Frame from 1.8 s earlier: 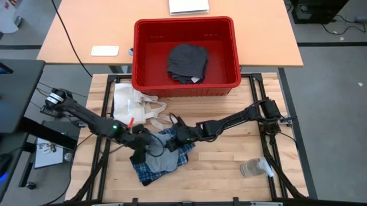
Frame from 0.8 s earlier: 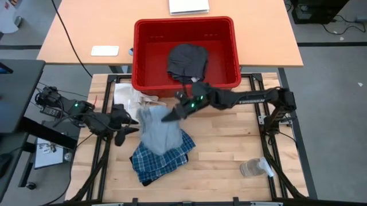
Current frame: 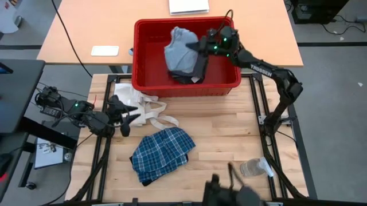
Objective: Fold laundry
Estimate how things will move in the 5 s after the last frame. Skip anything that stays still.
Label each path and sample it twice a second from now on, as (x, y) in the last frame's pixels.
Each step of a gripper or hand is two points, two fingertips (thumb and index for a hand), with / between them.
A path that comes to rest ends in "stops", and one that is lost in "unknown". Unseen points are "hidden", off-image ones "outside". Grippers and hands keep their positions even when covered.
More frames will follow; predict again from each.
light gray shorts: (181, 50) (181, 56) (182, 62) (186, 61) (190, 60) stops
human hand: outside outside (209, 195)/(207, 179) (209, 195)/(209, 177) (212, 195)/(211, 181) (215, 198)/(213, 183) (215, 202)/(211, 189) outside outside outside outside
robot's left gripper: (138, 108)/(141, 114) (136, 99)/(140, 104) (137, 102)/(141, 107) (137, 102)/(141, 107) (138, 104)/(141, 109) (139, 107)/(142, 112) (139, 107)/(142, 112) (140, 110)/(142, 115) (140, 131)/(140, 137) (144, 153)/(143, 159) (145, 150)/(146, 155)
robot's right gripper: (186, 45)/(186, 46) (185, 52)/(186, 53) (186, 52)/(188, 58) (195, 53)/(198, 57) (200, 47)/(204, 50) (200, 46)/(204, 48) (201, 51)/(208, 53) (178, 61)/(184, 61) (164, 87)/(166, 83) (164, 133)/(170, 127) (170, 146)/(177, 142)

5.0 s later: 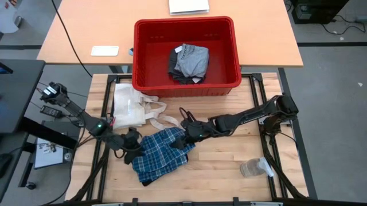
robot's left gripper: (145, 150)/(146, 155) (147, 141)/(149, 144) (153, 142)/(153, 145) (153, 149)/(152, 153) (148, 142)/(149, 146) (143, 135)/(145, 139) (148, 130)/(151, 136) (149, 136)/(152, 141) (156, 141)/(156, 143) (158, 144)/(157, 147) (159, 149)/(160, 154)
robot's right gripper: (170, 146)/(177, 142) (173, 153)/(179, 145) (168, 170)/(171, 159) (168, 175)/(171, 162) (164, 170)/(168, 158) (165, 168)/(169, 156) (165, 165)/(167, 154) (169, 165)/(171, 153) (174, 155)/(177, 142) (172, 152)/(177, 140) (171, 151)/(176, 139)

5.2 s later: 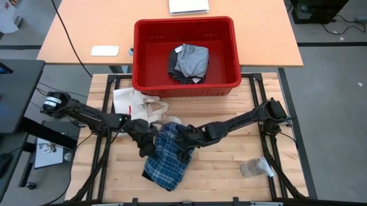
blue plaid shorts: (169, 157) (167, 158) (165, 158) (165, 154) (166, 149) (165, 149) (166, 149) (168, 144) (167, 141) stops
black folded garment: (166, 161) (166, 162) (166, 162) (167, 158) (168, 153) (168, 153) (168, 153) (169, 148) (168, 143) stops
robot's left gripper: (158, 153)/(158, 158) (151, 163)/(151, 169) (149, 168)/(149, 174) (151, 165)/(152, 171) (147, 166)/(148, 173) (136, 181)/(133, 187) (153, 135)/(154, 144) (150, 136)/(152, 143) (146, 141)/(148, 149) (153, 144)/(151, 154) (158, 152)/(155, 162)
robot's right gripper: (175, 152)/(179, 140) (191, 172)/(194, 158) (181, 159)/(185, 146) (178, 137)/(181, 126) (183, 145)/(189, 134) (177, 177)/(181, 164) (176, 181)/(181, 168) (187, 164)/(192, 151) (190, 152)/(193, 139) (181, 155)/(189, 145) (186, 151)/(196, 144)

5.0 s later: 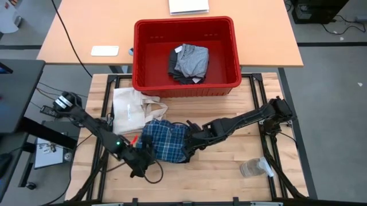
blue plaid shorts: (164, 141) (164, 141) (165, 140) (166, 139) (167, 139) (168, 139) (168, 139) (166, 140) (163, 143) (158, 154) (160, 150)
robot's left gripper: (158, 152)/(155, 162) (162, 142)/(159, 153) (160, 144)/(160, 146) (158, 136)/(158, 136) (159, 138)/(159, 138) (162, 136)/(162, 137) (162, 136)/(162, 137) (162, 137)/(162, 138) (160, 140)/(160, 141) (156, 144)/(155, 149) (155, 126)/(153, 133)
robot's right gripper: (186, 151)/(196, 144) (185, 149)/(195, 142) (183, 153)/(193, 146) (180, 165)/(188, 157) (171, 156)/(177, 142) (165, 149)/(172, 135) (176, 147)/(181, 134) (172, 151)/(177, 137) (174, 145)/(175, 142) (173, 156)/(173, 155) (176, 156)/(176, 154)

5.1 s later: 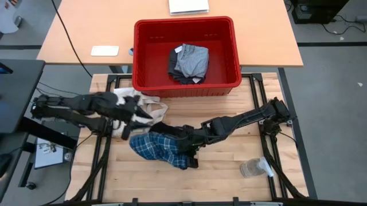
blue plaid shorts: (161, 149) (163, 119) (169, 91) (181, 73) (188, 67) (190, 62) (194, 60) stops
human hand: outside outside outside outside outside (238, 202)/(230, 192) (242, 199)/(233, 187) (240, 199)/(229, 187) (228, 203)/(218, 194) outside outside
robot's left gripper: (153, 120)/(151, 127) (142, 102)/(141, 110) (134, 93)/(135, 100) (132, 88)/(135, 94) (134, 88)/(136, 94) (135, 89)/(137, 94) (135, 87)/(137, 93) (135, 88)/(137, 93) (135, 90)/(138, 95) stops
robot's right gripper: (178, 154)/(178, 152) (183, 129)/(183, 128) (183, 88)/(183, 86) (192, 67)/(193, 66) (197, 70)/(197, 69) (203, 56)/(204, 57) (205, 55)/(208, 55) (212, 46)/(220, 44) (195, 44)/(201, 40) (185, 45)/(191, 41) (185, 47)/(190, 43)

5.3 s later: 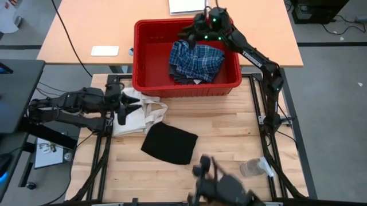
robot's left gripper: (140, 100)/(142, 105) (142, 115)/(143, 121) (148, 129)/(147, 136) (152, 142)/(151, 147) (148, 148)/(148, 153) (152, 145)/(152, 150) (143, 148)/(146, 150) (139, 144)/(146, 148) (143, 140)/(149, 143) (151, 140)/(157, 144) (160, 141)/(165, 145)
robot's right gripper: (178, 34)/(181, 28) (171, 82)/(173, 77) (172, 111)/(176, 105) (176, 143)/(180, 136) (186, 158)/(190, 152) (190, 149)/(194, 143) (183, 143)/(188, 138) (179, 142)/(184, 137) stops

